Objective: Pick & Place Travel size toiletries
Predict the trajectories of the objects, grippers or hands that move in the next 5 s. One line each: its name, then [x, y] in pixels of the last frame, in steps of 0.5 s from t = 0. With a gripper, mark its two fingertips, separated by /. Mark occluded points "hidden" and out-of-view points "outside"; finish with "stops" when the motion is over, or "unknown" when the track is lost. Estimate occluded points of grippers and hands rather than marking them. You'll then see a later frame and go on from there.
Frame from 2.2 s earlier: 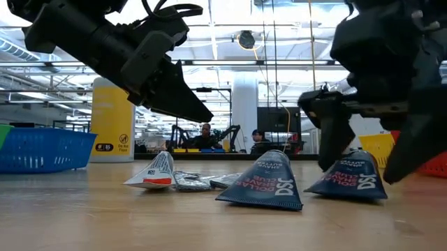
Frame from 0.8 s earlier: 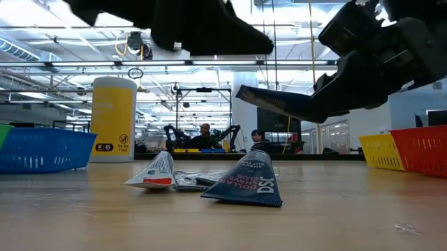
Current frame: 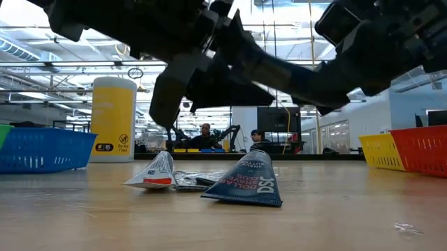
dark blue shave butter tube: [277, 73] [286, 64] [277, 32] hidden hidden hidden hidden hidden hidden hidden hidden
robot's left gripper: [276, 67]/[272, 97] [281, 62]/[280, 74] [275, 47]/[275, 48] outside outside outside outside outside outside [101, 74]/[106, 63] [283, 71]/[293, 49]
robot's right gripper: [308, 91]/[298, 100] [309, 78]/[297, 91] [314, 80]/[296, 100] [307, 103]/[294, 118] [307, 93]/[292, 110] [307, 95]/[293, 111] [307, 95]/[293, 111] [307, 95]/[293, 111] [307, 95]/[293, 111] [308, 95]/[293, 111] [312, 104]/[296, 118]

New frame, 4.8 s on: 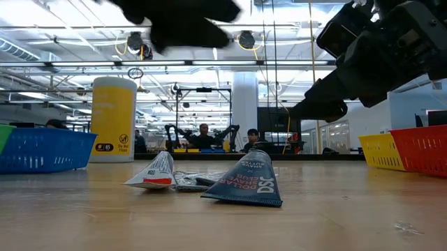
dark blue shave butter tube: [248, 180] [248, 180] [248, 180] [249, 177] [247, 138] [242, 33] hidden hidden hidden hidden hidden
black comb in clear wrapper: [236, 181] [236, 181] [236, 181] [240, 182] [254, 183] stops
robot's left gripper: [233, 42]/[238, 16] [271, 81]/[291, 77] [248, 116]/[281, 98] [238, 181]/[277, 170] [255, 179]/[267, 176] [248, 10]/outside outside outside outside outside outside
robot's right gripper: [309, 98]/[294, 113] [329, 106]/[309, 119] [351, 115]/[327, 124] [353, 108]/[325, 117] [352, 108]/[325, 116] [353, 109]/[326, 118] [355, 112]/[328, 121] [354, 111]/[328, 121] [354, 110]/[327, 120] [354, 110]/[327, 120] [350, 107]/[325, 118]

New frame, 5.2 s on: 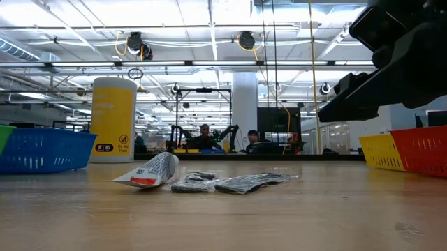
robot's left gripper: outside outside outside [154, 29]/outside [257, 51]/outside [273, 130]/[285, 118] [247, 184]/[248, 185] [242, 198]/[242, 199] [211, 192]/[212, 192] [221, 195]/[221, 196] [222, 196]/[222, 197]
robot's right gripper: [349, 104]/[323, 116] [349, 103]/[324, 115] [344, 101]/[320, 112] [349, 105]/[323, 117] [332, 141]/[303, 149] [291, 147]/[281, 158] [291, 155]/[287, 172] [298, 159]/[293, 176] [297, 159]/[292, 175] [298, 158]/[292, 175] [317, 145]/[305, 169]

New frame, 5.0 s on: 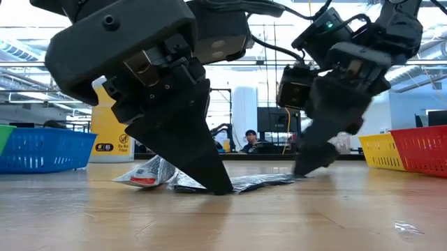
white toothpaste tube: [152, 171] [152, 171] [156, 169] [144, 169] stops
black comb in clear wrapper: [258, 183] [279, 183] [293, 180] [300, 179] [313, 178] [322, 175] [329, 138] [336, 93] hidden hidden hidden
black comb in clear wrapper: [194, 182] [194, 182] [172, 176] hidden hidden hidden hidden hidden hidden hidden hidden
robot's left gripper: [222, 196]/[222, 197] [215, 197]/[215, 198] [225, 166]/[226, 166] [307, 184]/[310, 183] [288, 191]/[291, 191] [295, 193]/[297, 193] [303, 198]/[306, 198] [297, 68]/[299, 66] [246, 58]/[248, 57] [251, 69]/[253, 67] [254, 72]/[256, 71]
robot's right gripper: [317, 145]/[305, 169] [319, 155]/[312, 172] [328, 161]/[320, 179] [345, 161]/[336, 181] [358, 163]/[345, 184] [343, 159]/[330, 178] [345, 170]/[327, 176] [326, 142]/[325, 143] outside outside outside

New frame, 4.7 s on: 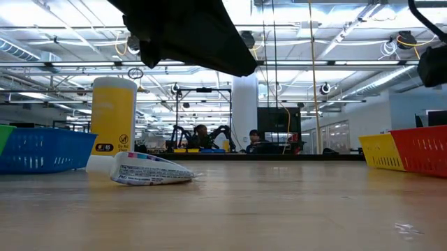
red plastic basket: [427, 151] [437, 151] stops
robot's left gripper: [252, 69]/[254, 68] [254, 72]/[256, 71] [201, 66]/[202, 65] [148, 128]/[148, 128] [177, 167]/[177, 167] [197, 129]/[198, 129] [185, 176]/[186, 176] [284, 103]/[284, 103] [303, 106]/[304, 106] [302, 141]/[302, 141] [336, 183]/[336, 183]
robot's right gripper: outside outside outside/[409, 42] [408, 74]/[372, 87] [395, 107]/[364, 116] [393, 109]/[363, 117] [392, 106]/[362, 116] [388, 111]/[360, 120] [361, 127]/[343, 133] [347, 157]/[336, 164] [347, 151]/[334, 170]

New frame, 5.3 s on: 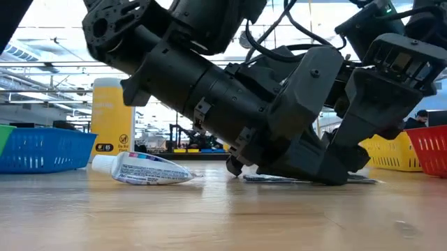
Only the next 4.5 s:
black comb in clear wrapper: [311, 178] [311, 172] [311, 171] [310, 172] [332, 123] [381, 40] hidden hidden hidden hidden
robot's left gripper: [327, 202]/[327, 202] [323, 203]/[323, 203] [325, 199]/[325, 199] [324, 198]/[324, 198] [320, 149]/[321, 148] [267, 62]/[268, 61] [271, 97]/[273, 97] [273, 97]/[274, 97] [275, 95]/[277, 94] [218, 61]/[219, 60]
robot's right gripper: [353, 161]/[337, 184] [379, 163]/[345, 189] [406, 178]/[365, 203] [394, 209]/[375, 213] [385, 179]/[381, 179] [385, 49]/[384, 50] outside outside outside outside/[396, 25]

